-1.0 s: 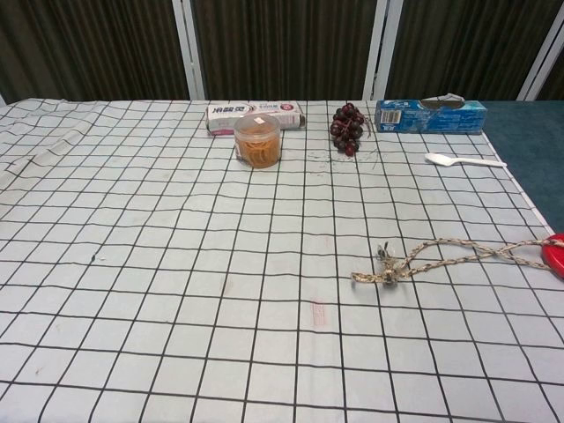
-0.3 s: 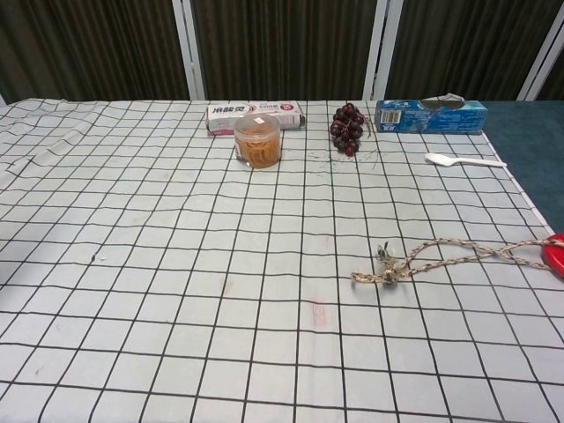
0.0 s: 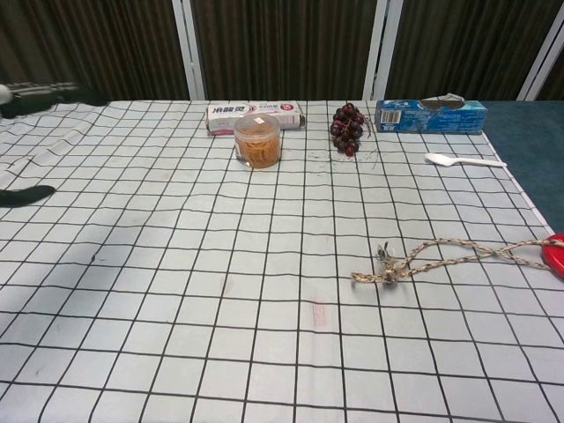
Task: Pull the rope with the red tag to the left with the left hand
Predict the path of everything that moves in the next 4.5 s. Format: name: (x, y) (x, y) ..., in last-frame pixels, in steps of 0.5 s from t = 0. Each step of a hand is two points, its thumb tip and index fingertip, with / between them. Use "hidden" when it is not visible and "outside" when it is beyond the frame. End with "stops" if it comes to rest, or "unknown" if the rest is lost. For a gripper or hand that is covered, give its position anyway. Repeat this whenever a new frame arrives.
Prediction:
braided rope with red tag: (471, 260) (471, 260) (471, 260) (471, 260) (471, 260) (472, 260) (421, 248) (256, 220) hidden hidden
five-fingered robot hand: (54, 189)/(107, 102) (239, 236)/(300, 159) (328, 264)/(388, 203) (354, 287)/(409, 233) (361, 292)/(404, 255) (359, 271)/(364, 265) (285, 234)/(287, 228) (91, 159)/(94, 152) outside outside

